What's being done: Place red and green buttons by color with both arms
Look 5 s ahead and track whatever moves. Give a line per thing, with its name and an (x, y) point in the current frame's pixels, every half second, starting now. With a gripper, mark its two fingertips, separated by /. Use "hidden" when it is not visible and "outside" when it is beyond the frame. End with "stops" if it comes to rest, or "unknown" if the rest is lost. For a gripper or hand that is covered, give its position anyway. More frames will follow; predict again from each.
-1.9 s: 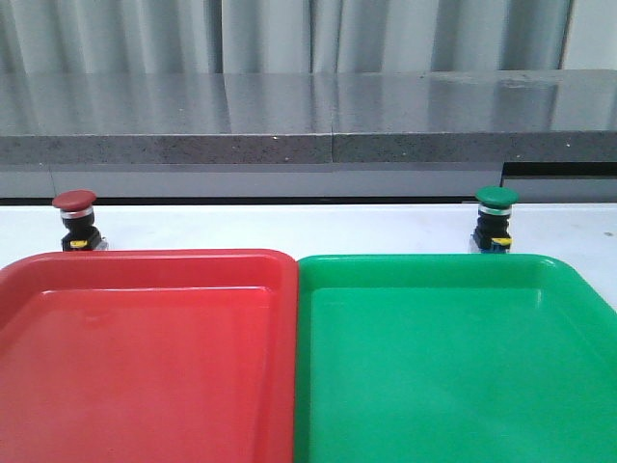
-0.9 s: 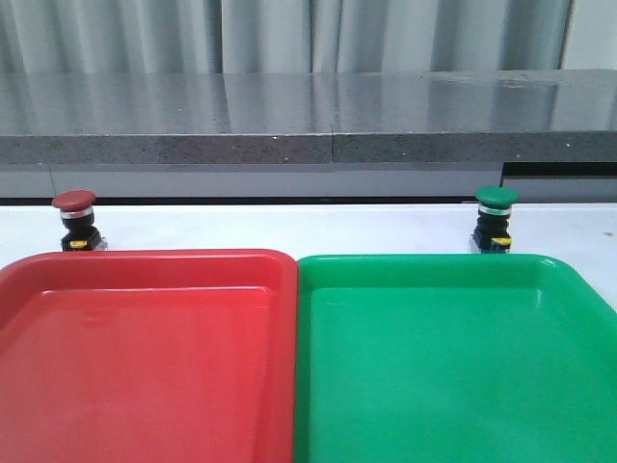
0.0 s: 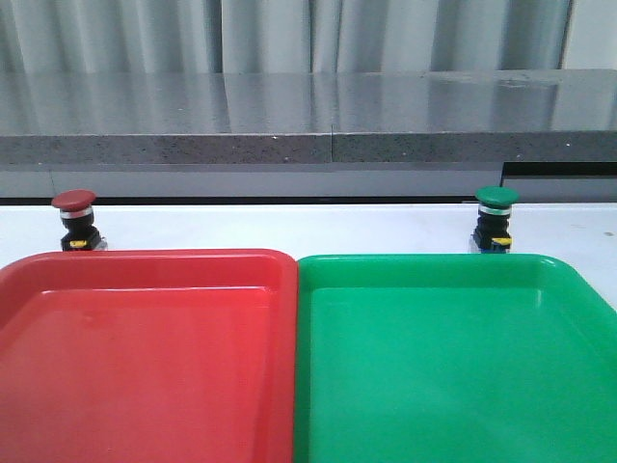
red push button: (80, 228) (80, 228) (80, 228) (80, 228) (80, 228) (80, 228) (86, 228) (91, 202) (116, 158) (137, 180) (127, 228)
robot's left gripper: outside outside outside (58, 150)/(128, 143) (105, 211)/(166, 210) (114, 251)/(173, 252) (129, 250)/(159, 250) (132, 211)/(162, 209) (167, 179)/(199, 173) (170, 202)/(204, 194) (167, 267)/(204, 260)

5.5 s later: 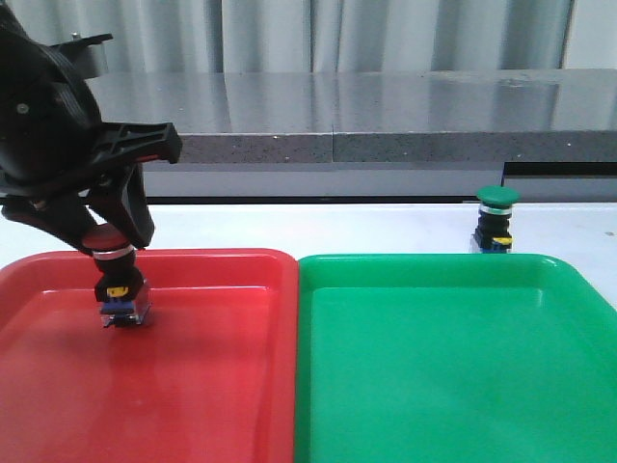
robot's left gripper: (160, 299)/(197, 293) (156, 313)/(193, 306) (137, 324)/(209, 311) (94, 221)/(170, 206) outside/(17, 67) outside outside outside outside outside outside

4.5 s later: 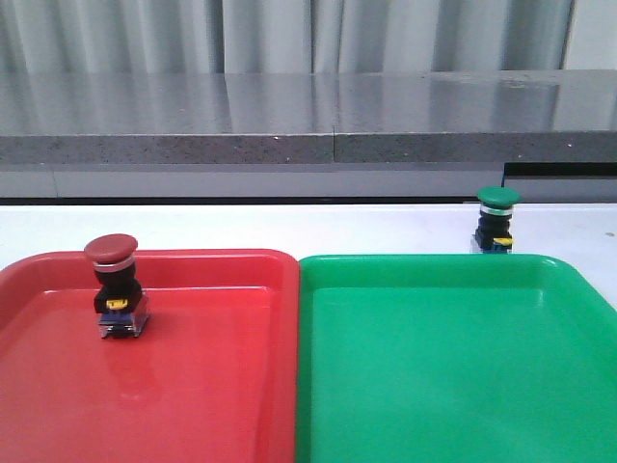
robot's right gripper: outside outside outside outside outside outside outside outside outside outside (491, 118)/(560, 119)

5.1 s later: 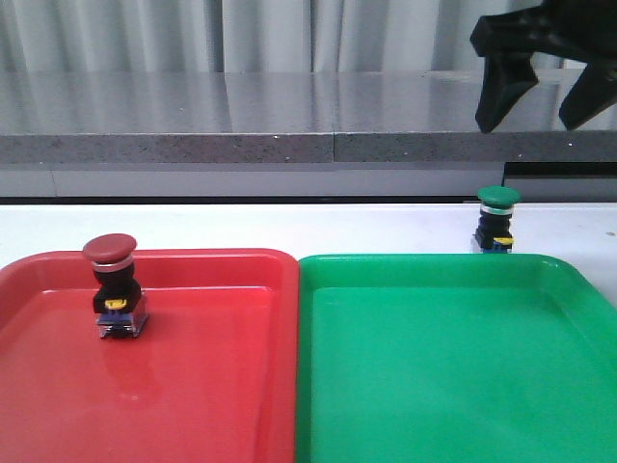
green push button: (494, 224) (494, 224) (497, 224) (501, 225) (497, 231) (493, 239) (485, 253) (477, 272) (469, 287) stops
robot's right gripper: (482, 133)/(548, 133) (459, 178)/(519, 177) (459, 209)/(517, 207) (473, 211)/(508, 209) (469, 142)/(507, 142) (476, 177)/(520, 177) (444, 222)/(488, 223) (441, 260)/(484, 261) (427, 263)/(495, 264) (438, 115)/(508, 117) (604, 4)/outside

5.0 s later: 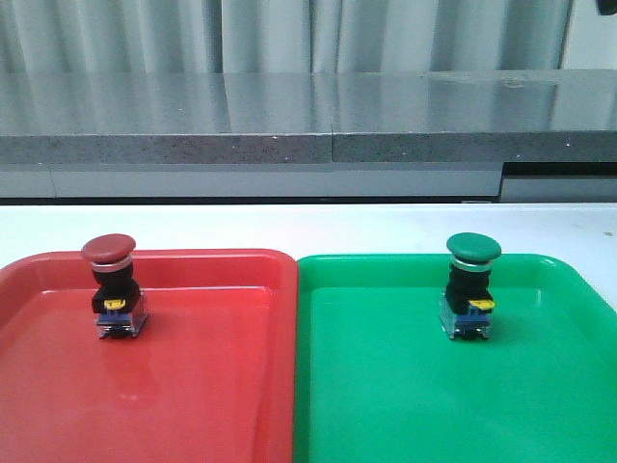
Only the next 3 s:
robot's right gripper: (604, 4)/outside outside outside stops

